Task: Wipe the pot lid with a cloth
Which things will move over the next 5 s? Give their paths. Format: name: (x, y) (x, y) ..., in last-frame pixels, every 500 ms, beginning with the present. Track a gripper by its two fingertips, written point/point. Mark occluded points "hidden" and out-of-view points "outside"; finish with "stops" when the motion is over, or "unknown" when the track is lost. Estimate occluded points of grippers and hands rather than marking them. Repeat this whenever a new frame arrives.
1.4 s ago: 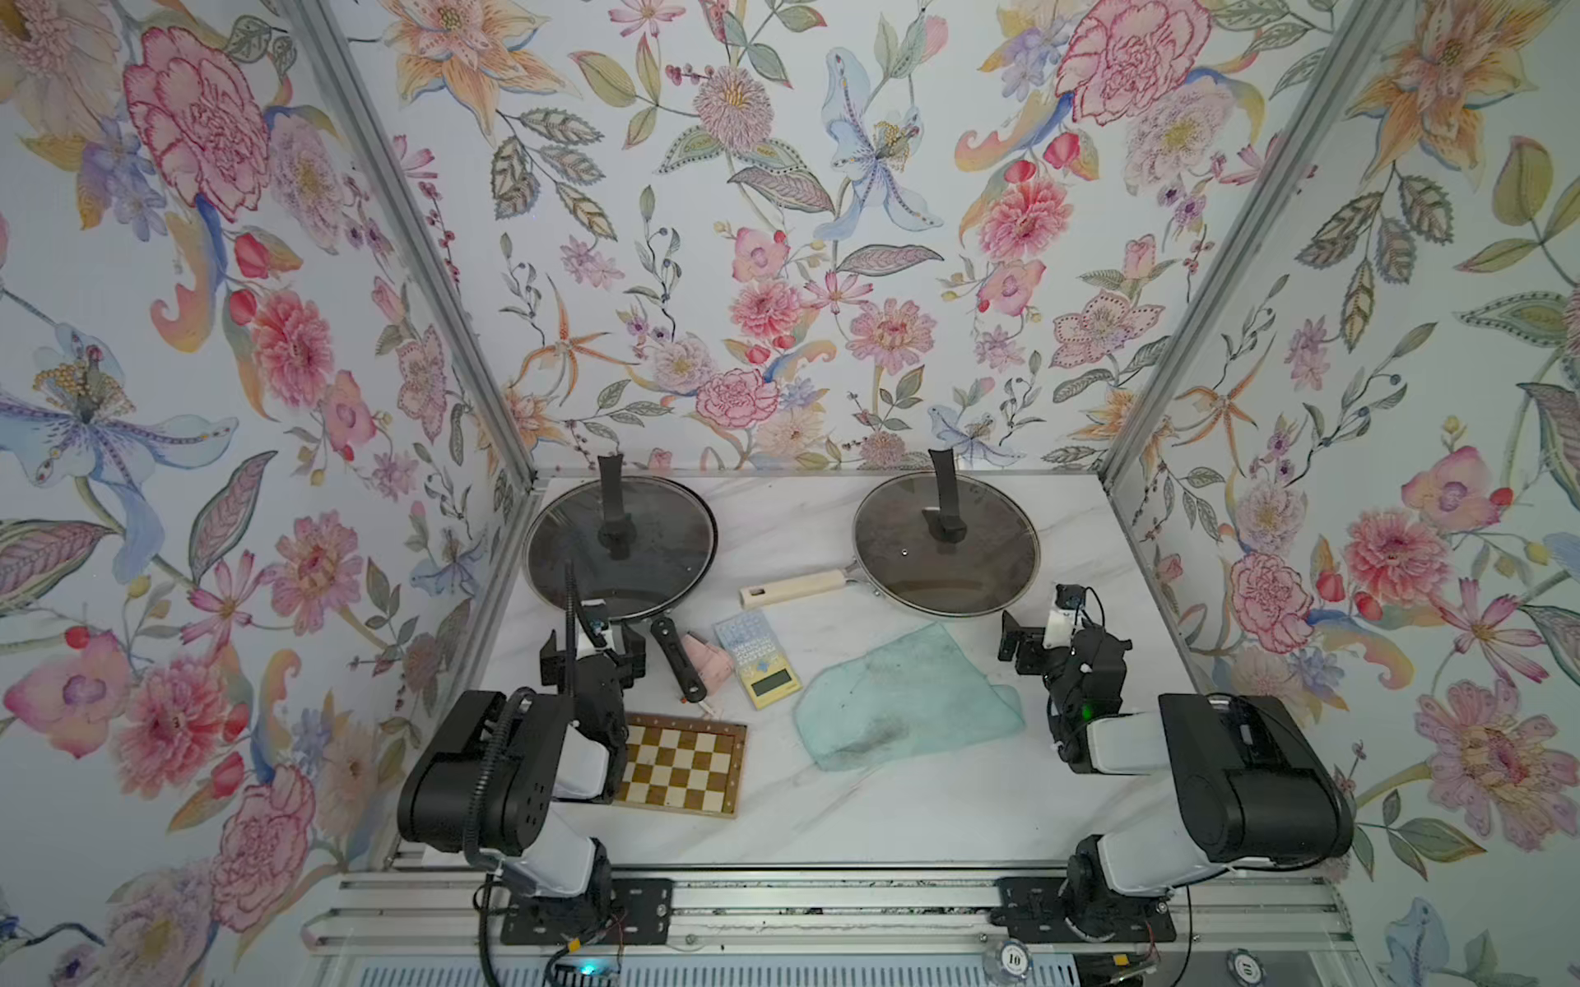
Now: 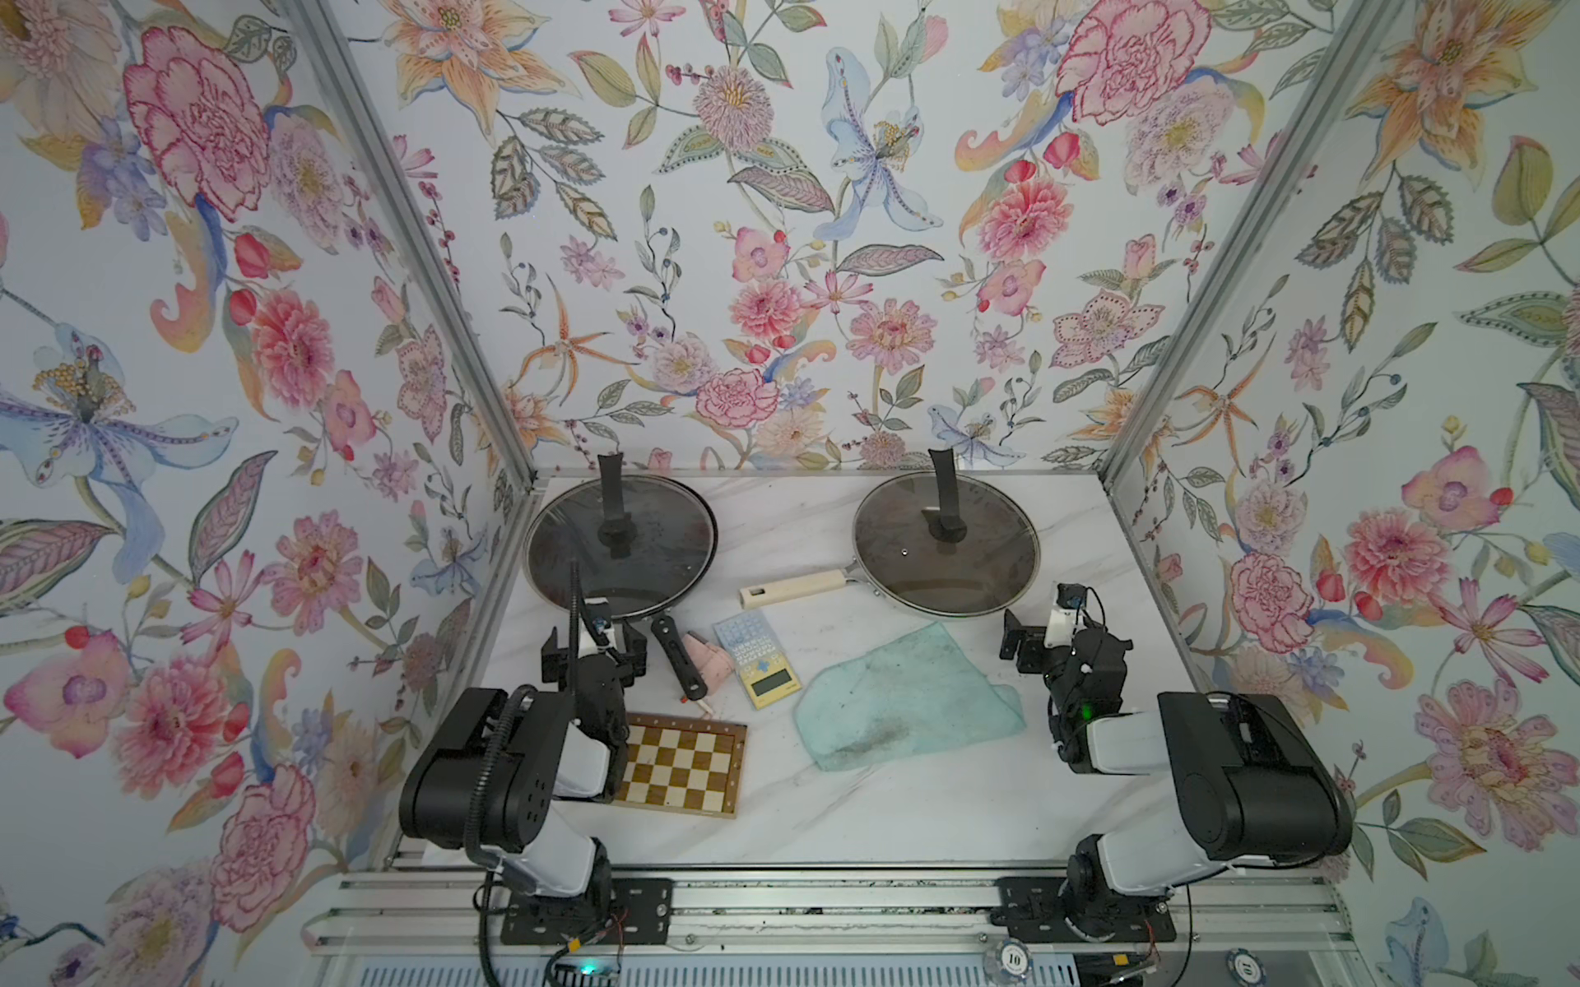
glass pot lid with black handle: (945, 540) (945, 540) (945, 540) (945, 540) (945, 540) (945, 540) (945, 540) (949, 530) (954, 516) (1037, 508) (1145, 508)
robot's left gripper: (559, 630)/(623, 624) (535, 601)/(607, 589) (544, 522)/(617, 502) (741, 505)/(802, 500) (783, 497)/(843, 511) (778, 506)/(842, 525) (760, 501)/(827, 516) (754, 502)/(822, 514) (754, 506)/(822, 519) (831, 543)/(888, 580) (891, 625)/(928, 678)
robot's right gripper: (1006, 613)/(1068, 615) (1018, 591)/(1081, 596) (961, 550)/(1014, 564) (860, 542)/(906, 556) (952, 496)/(1015, 509) (932, 502)/(991, 494) (927, 501)/(983, 493) (933, 495)/(959, 491) (941, 493)/(960, 491) (1043, 415)/(1062, 425) (1217, 453)/(1238, 474)

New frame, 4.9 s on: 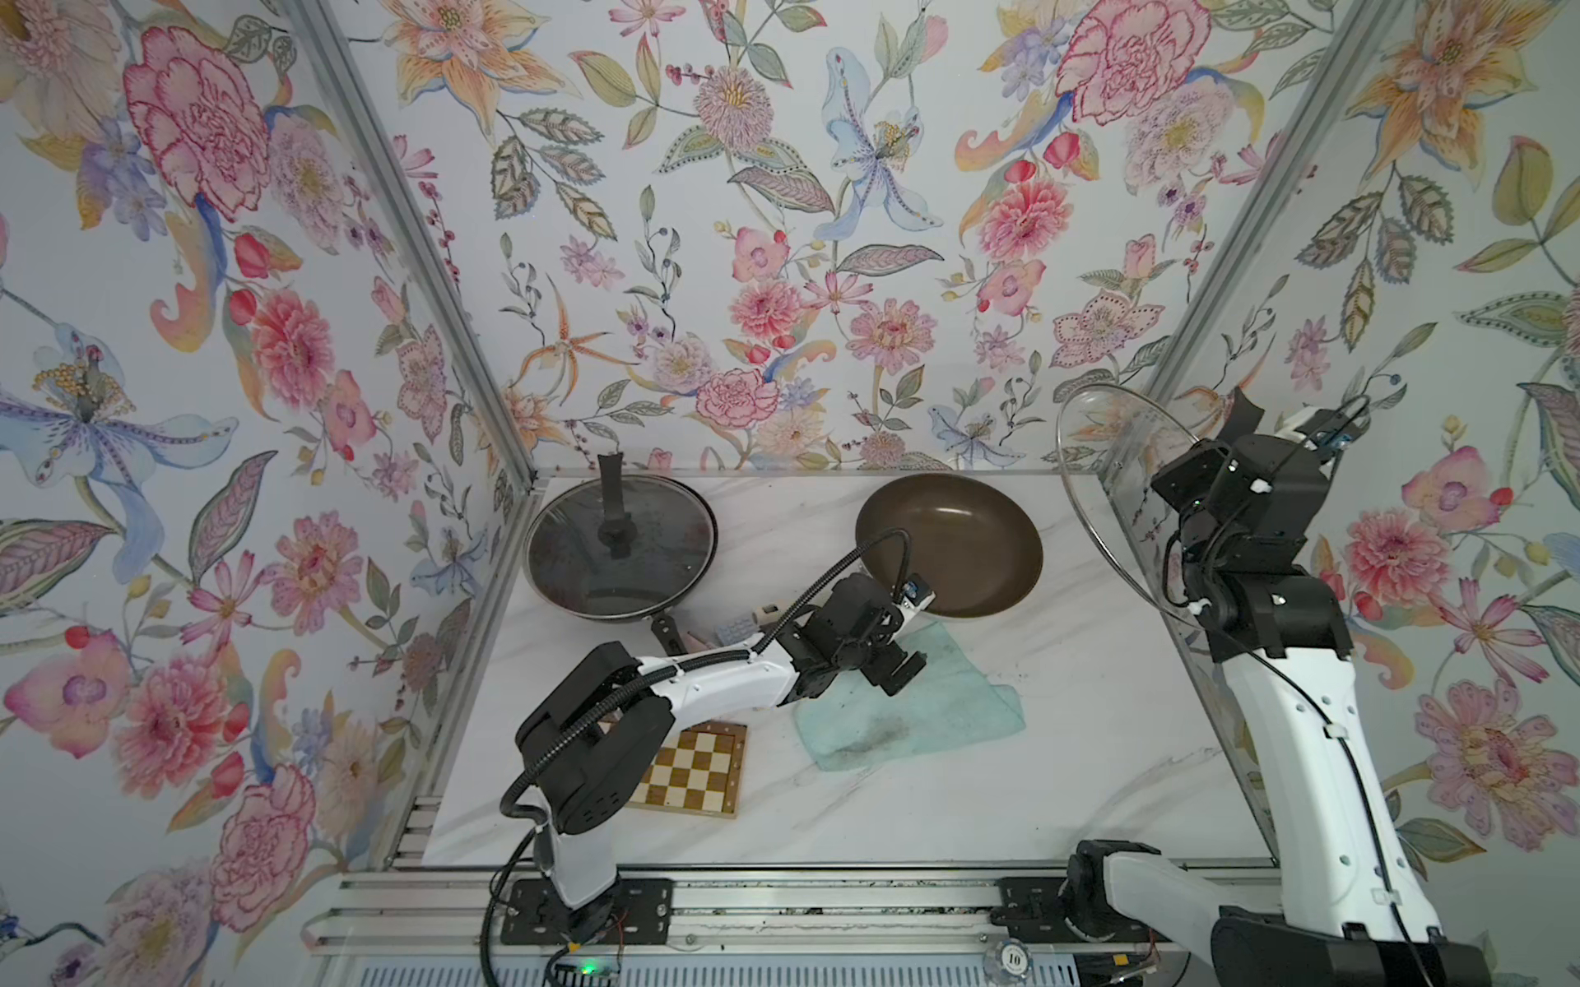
glass pot lid with black handle: (1145, 503) (1142, 527) (1139, 551) (1123, 566) (1058, 547) (993, 528) (938, 507) (922, 475) (907, 442) (894, 442) (883, 463)
light teal cloth: (906, 698) (910, 701) (913, 704) (915, 691) (911, 616) (907, 541) (898, 483) (871, 490) (843, 498) (828, 490) (820, 471)
robot's left gripper: (882, 610)/(923, 660) (902, 661)/(929, 719) (926, 685)/(948, 736) (929, 699)/(933, 708) (939, 569)/(940, 570) (902, 465)/(904, 466) (916, 457)/(917, 458) (870, 395)/(872, 396) (798, 398)/(800, 398) (908, 493)/(910, 494) (870, 389)/(872, 390)
robot's right gripper: (1199, 443)/(1219, 462) (1207, 501)/(1229, 521) (1193, 503)/(1215, 521) (1174, 512)/(1195, 530) (1134, 515)/(1148, 534) (1028, 462)/(1028, 480) (896, 462)/(890, 480) (860, 454)/(851, 471) (880, 426)/(868, 442) (912, 359)/(896, 373) (862, 416)/(851, 433)

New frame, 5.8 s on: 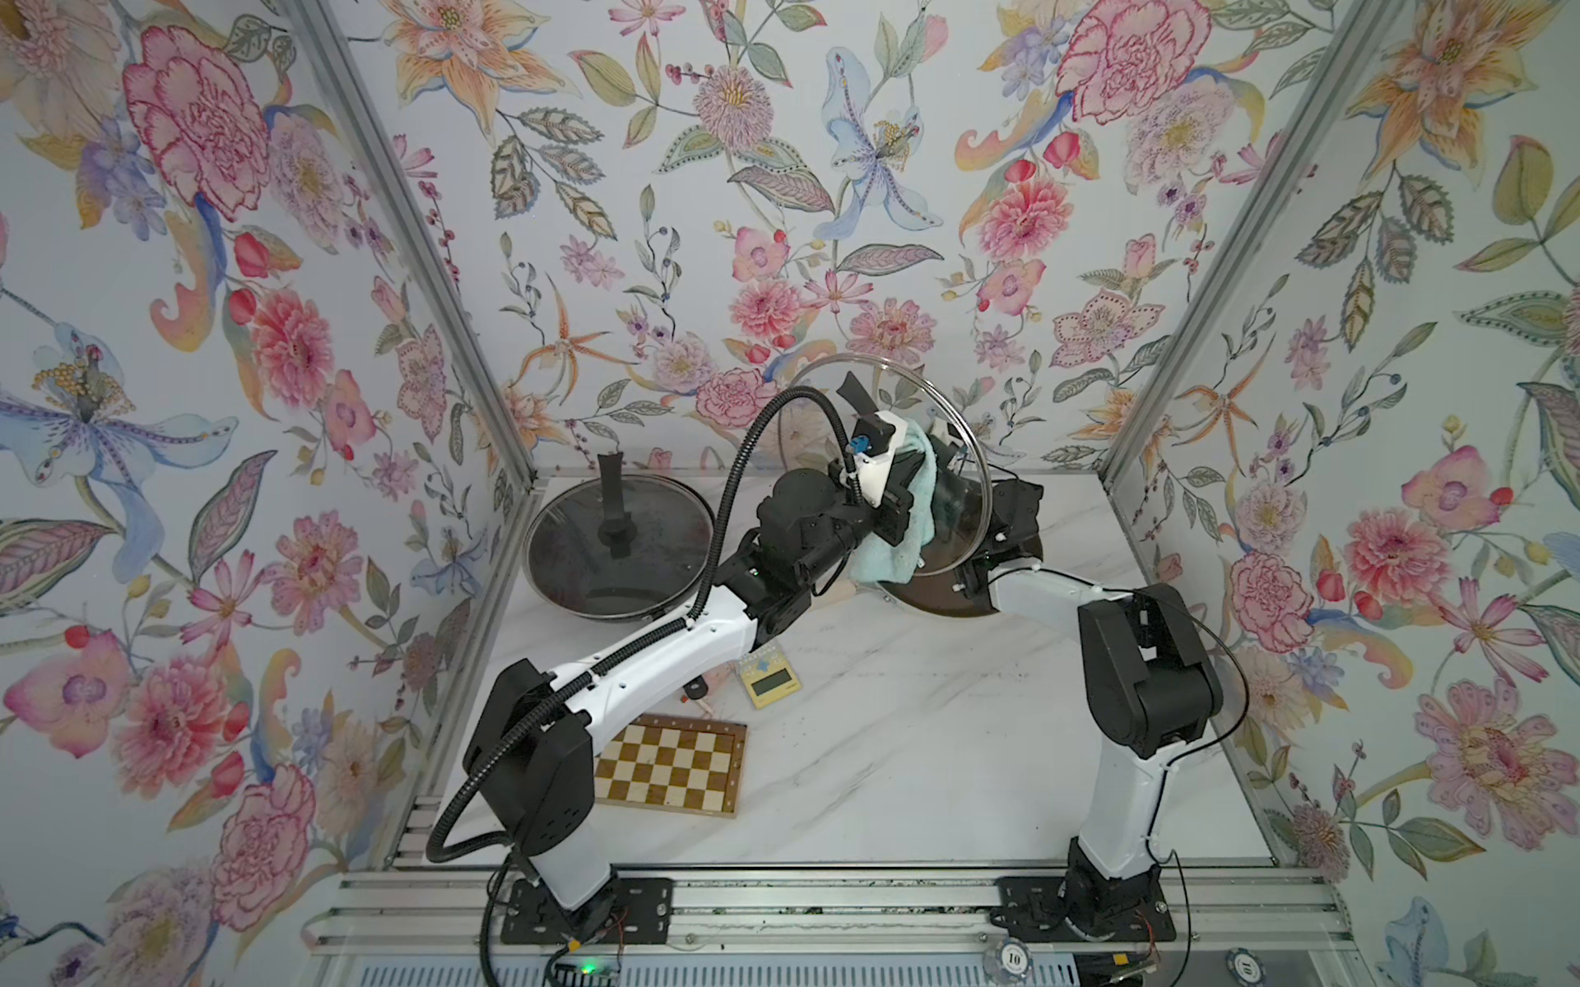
light teal cloth: (896, 503) (847, 484) (894, 480) (891, 472) (876, 464) (842, 456) (876, 521) (894, 471) (858, 494) (885, 506) (830, 455)
robot's left gripper: (920, 456)/(922, 457) (860, 434)/(861, 434) (941, 444)/(942, 445) (834, 434)/(836, 435) (946, 472)/(948, 474) (848, 395)/(850, 396) (903, 479)/(905, 480) (919, 406)/(921, 407) (850, 469)/(852, 470) (952, 463)/(954, 465) (815, 386)/(817, 387)

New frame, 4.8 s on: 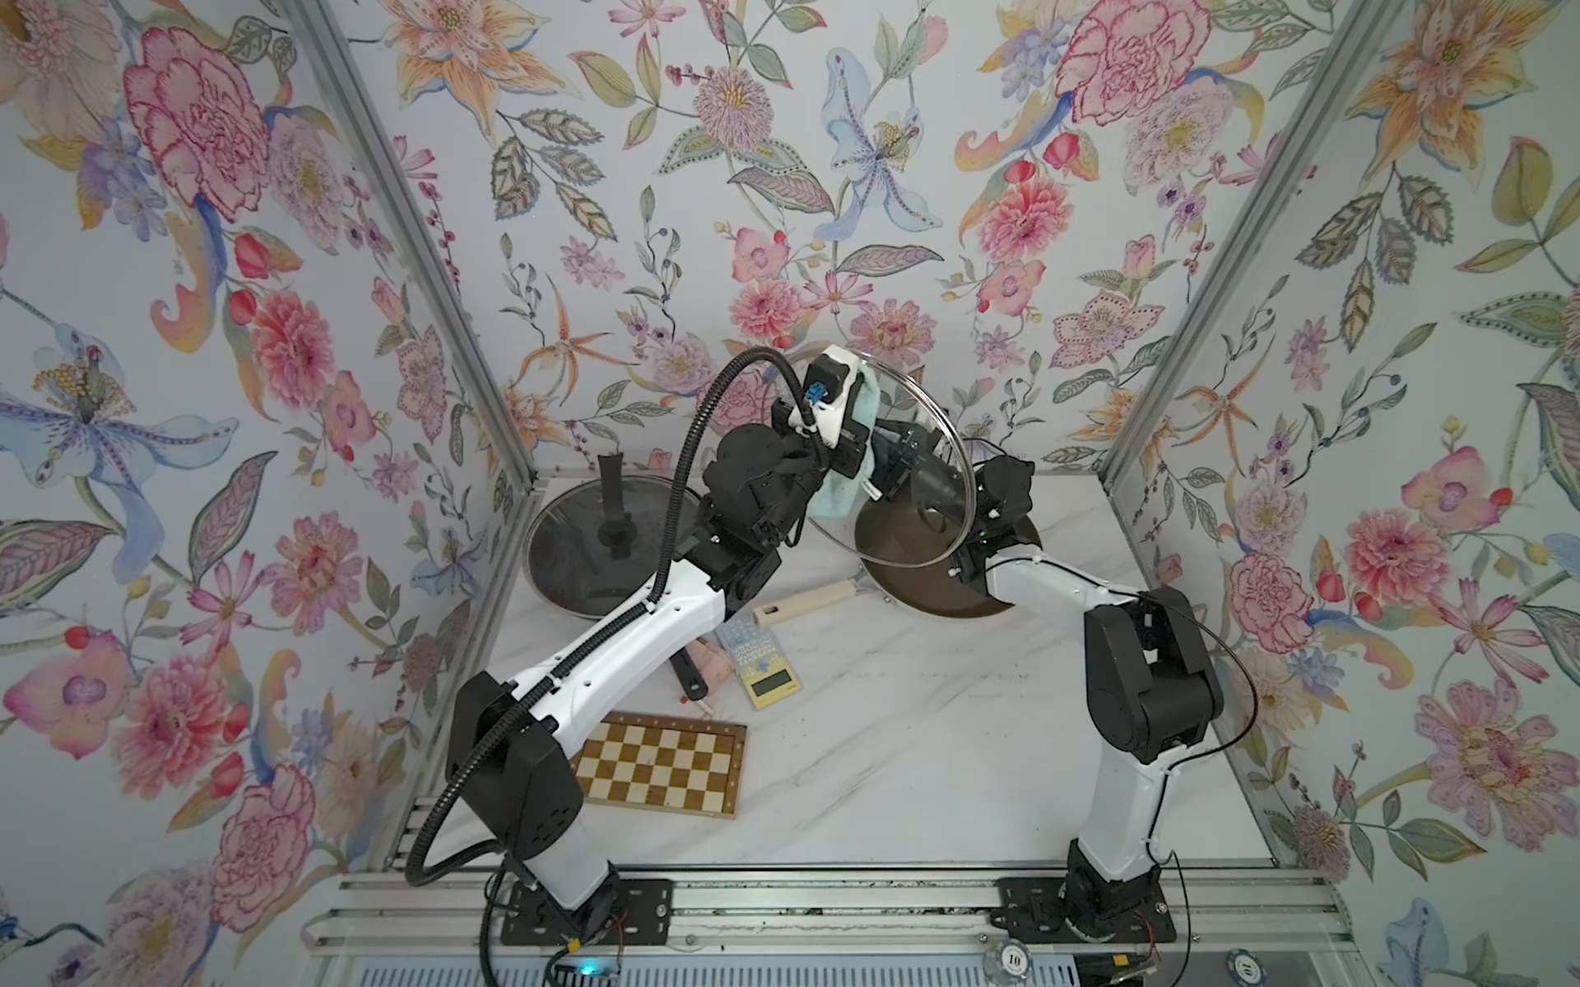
glass pot lid with black handle: (876, 456) (874, 453) (882, 442) (870, 470) (875, 468) (877, 476) (876, 495) (885, 484) (884, 458) (879, 442) (933, 472)
light teal cloth: (842, 444) (835, 484) (906, 524) (808, 482) (856, 491) (864, 492) (804, 473) (822, 462) (849, 492) (918, 540) (811, 480)
robot's left gripper: (857, 372)/(859, 374) (868, 462)/(870, 463) (961, 447)/(963, 449) (806, 416)/(808, 417) (915, 495)/(917, 497) (880, 403)/(883, 404) (825, 446)/(827, 447) (913, 425)/(915, 427) (792, 419)/(794, 420) (950, 481)/(952, 483) (819, 425)/(821, 426)
robot's right gripper: (857, 417)/(847, 433) (873, 410)/(863, 426) (869, 400)/(858, 416) (857, 438)/(848, 454) (874, 405)/(863, 419) (860, 434)/(850, 449) (856, 456)/(847, 472) (860, 445)/(850, 460) (861, 425)/(850, 440) (869, 396)/(858, 410) (937, 427)/(936, 441)

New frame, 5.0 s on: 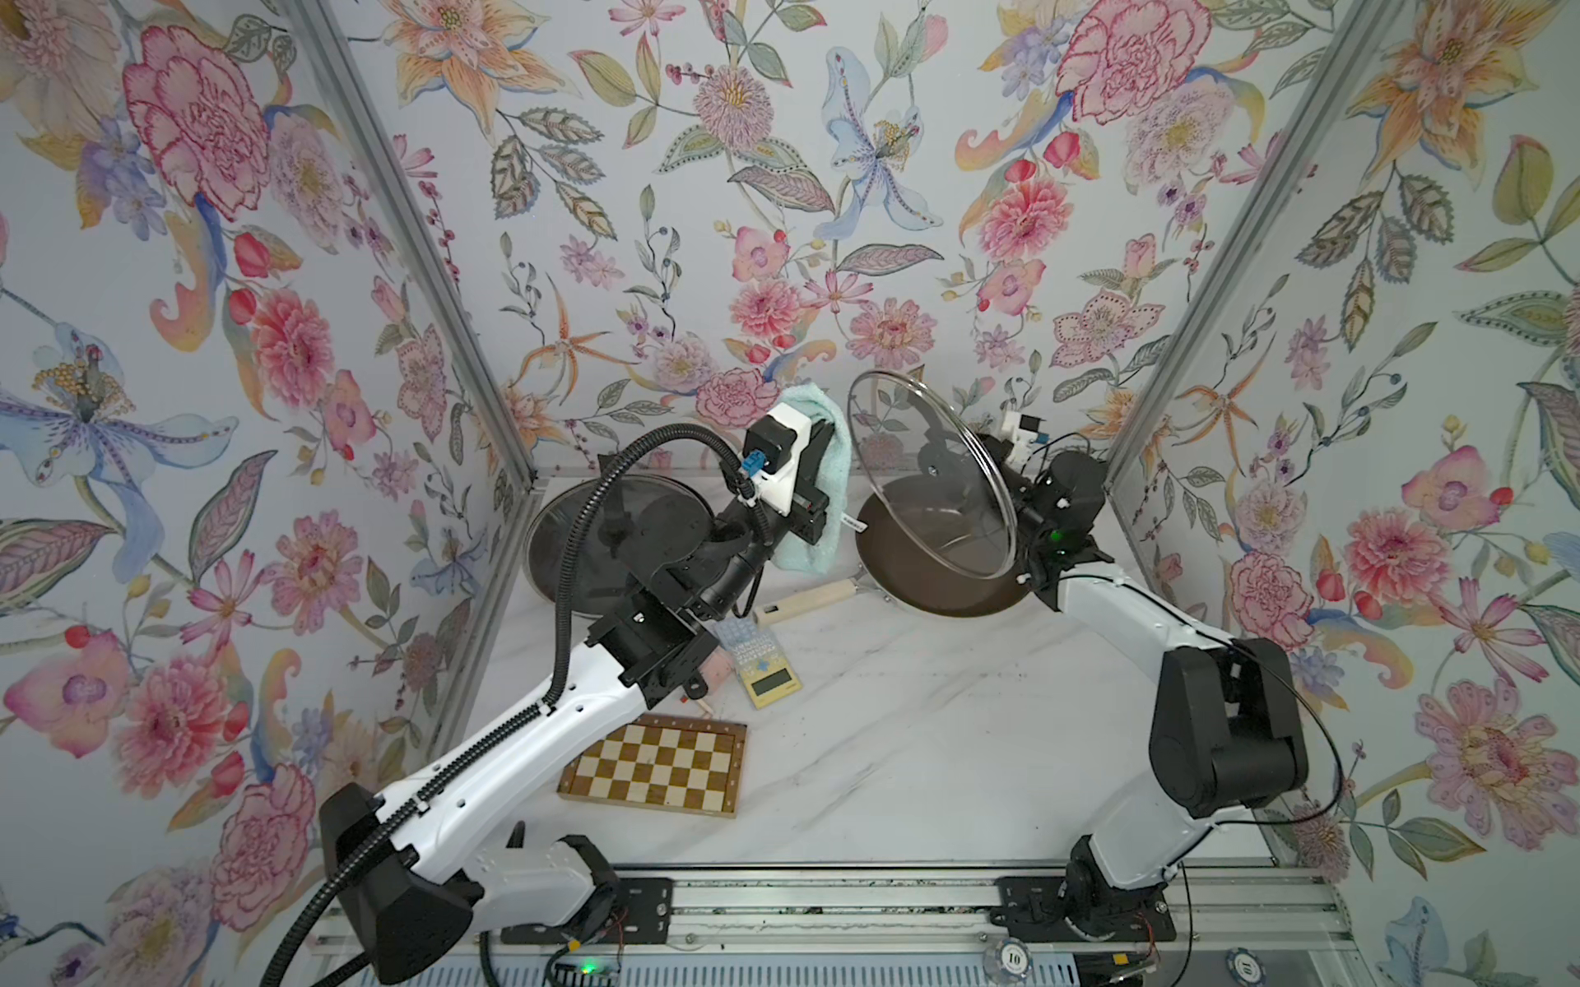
glass pot lid with black handle: (933, 474) (928, 454) (930, 447) (931, 460) (966, 489) (1012, 508) (982, 510) (948, 518) (954, 549) stops
light teal cloth: (812, 479) (795, 491) (828, 503) (858, 516) (890, 540) (916, 563) (838, 499) (815, 486) (835, 484) stops
robot's left gripper: (830, 424)/(832, 426) (817, 431)/(819, 432) (856, 469)/(858, 470) (894, 490)/(895, 491) (917, 518)/(918, 520) (954, 539)/(955, 540) (894, 461)/(895, 462) (843, 442)/(845, 443) (864, 429)/(865, 430) (857, 453)/(858, 454) (848, 447)/(850, 448)
robot's right gripper: (928, 430)/(925, 444) (935, 394)/(960, 394) (911, 404)/(938, 405) (960, 399)/(982, 412) (945, 439)/(971, 442) (970, 453)/(998, 449) (984, 454)/(1010, 455) (937, 463)/(960, 461) (940, 480)/(966, 476) (933, 500)/(959, 495) (933, 493)/(957, 487)

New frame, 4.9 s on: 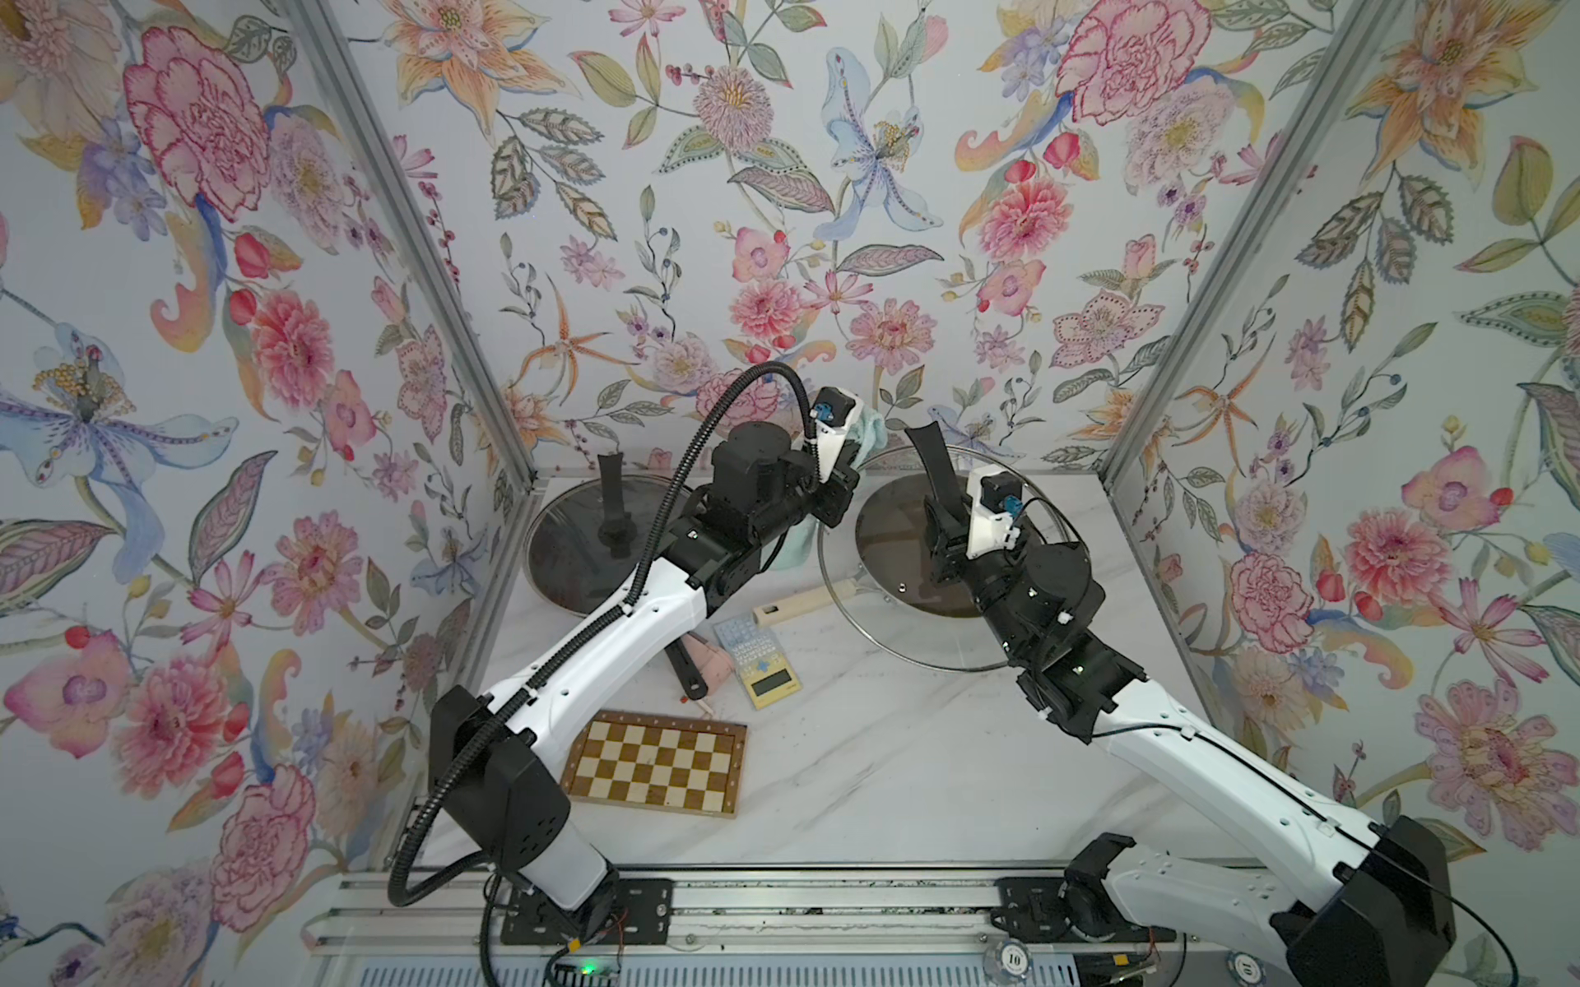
glass pot lid with black handle: (951, 553) (970, 542) (964, 539) (954, 545) (953, 523) (950, 525) (945, 557) (970, 539) (970, 490) (958, 486) (965, 515)
light teal cloth: (827, 489) (831, 511) (857, 512) (865, 509) (867, 530) (866, 533) (856, 517) (846, 533) (871, 555) (891, 565) (844, 528)
robot's left gripper: (856, 448)/(858, 449) (821, 465)/(823, 466) (919, 495)/(921, 496) (904, 447)/(905, 448) (878, 517)/(879, 518) (903, 519)/(904, 521) (885, 468)/(887, 469) (872, 514)/(873, 515) (935, 530)/(936, 531) (926, 534)/(927, 535) (834, 462)/(836, 463)
robot's right gripper: (928, 497)/(952, 491) (961, 483)/(985, 479) (925, 482)/(947, 475) (929, 496)/(951, 488) (935, 466)/(958, 467) (948, 446)/(970, 450) (929, 510)/(953, 506) (981, 486)/(1004, 489) (975, 437)/(995, 447) (962, 421)/(982, 430) (961, 459)/(985, 459)

